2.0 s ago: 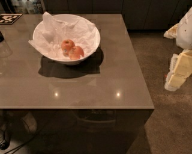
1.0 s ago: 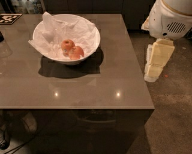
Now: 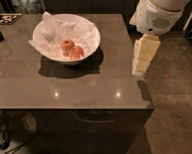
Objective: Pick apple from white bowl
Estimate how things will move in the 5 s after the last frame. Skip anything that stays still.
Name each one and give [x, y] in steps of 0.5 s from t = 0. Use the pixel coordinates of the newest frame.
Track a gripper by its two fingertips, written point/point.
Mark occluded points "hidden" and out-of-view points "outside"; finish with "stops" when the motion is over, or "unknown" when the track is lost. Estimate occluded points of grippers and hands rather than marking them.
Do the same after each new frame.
robot gripper with yellow fingers: [137, 75]/[130, 23] [128, 71]/[122, 22] [119, 68]/[113, 20] [103, 62]/[107, 21] [91, 57]/[98, 20] [89, 56]/[96, 21] [80, 55]/[89, 21] [76, 54]/[86, 21] [73, 53]/[82, 22] [69, 54]/[80, 24] [66, 55]/[77, 27]

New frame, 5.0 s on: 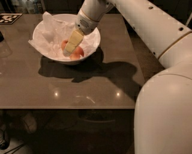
red apple: [76, 53] [76, 53] [76, 53] [76, 53] [76, 53] [76, 53] [76, 53] [76, 53] [76, 53] [76, 52] [74, 48]
robot gripper with yellow fingers: [66, 55]/[77, 27] [67, 56]/[77, 29] [67, 56]/[78, 30] [68, 57]/[78, 31] [68, 58]/[79, 34] [69, 58]/[77, 40] [70, 57]/[76, 47] [70, 57]/[76, 48] [69, 57]/[76, 48] [69, 55]/[75, 46] [69, 49]/[74, 42]

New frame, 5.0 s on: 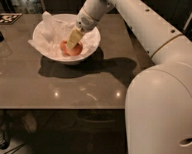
red apple: [74, 48] [77, 51] [80, 49] stops
robot gripper with yellow fingers: [69, 49]/[74, 42] [70, 40]/[72, 37] [70, 38]/[72, 35] [70, 38]/[72, 35] [67, 41]/[73, 28] [64, 44]/[75, 20] [64, 44]/[75, 19] [64, 47]/[75, 22] [66, 52]/[76, 27] [64, 52]/[75, 27] [59, 50]/[68, 24]

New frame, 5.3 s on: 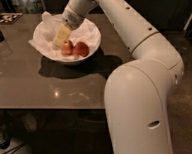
red apple with sticker: [66, 47] [66, 47] [66, 47] [66, 47] [66, 47] [66, 47] [66, 49] [66, 51] stops
robot gripper with yellow fingers: [55, 49]/[64, 23] [52, 49]/[61, 22] [53, 50]/[61, 24] [55, 52]/[63, 28] [56, 55]/[64, 31] [56, 56]/[64, 34] [57, 55]/[64, 40] [57, 53]/[63, 45] [57, 53]/[63, 45] [57, 53]/[63, 45] [57, 54]/[63, 44]

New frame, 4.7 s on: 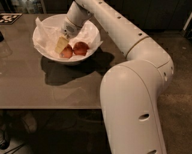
red apple with sticker: [66, 51] [66, 51] [66, 51] [66, 51] [66, 51] [65, 51] [65, 51] [65, 51] [65, 50] [64, 46] [64, 40]
robot gripper with yellow fingers: [57, 53]/[63, 45] [57, 55]/[64, 40] [57, 56]/[65, 34] [58, 57]/[65, 34] [60, 57]/[66, 36] [61, 58]/[67, 38] [62, 57]/[67, 45] [61, 57]/[67, 45] [61, 55]/[66, 44] [60, 51]/[65, 41] [59, 43]/[64, 34]

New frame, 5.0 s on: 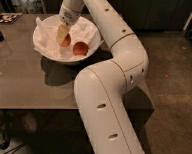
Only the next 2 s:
red apple with sticker: [64, 40] [63, 38] [62, 34] [62, 28] [62, 20]
robot gripper with yellow fingers: [59, 43]/[64, 34] [57, 42]/[63, 32] [56, 37]/[62, 28] [56, 31]/[62, 22] [55, 22]/[62, 14]

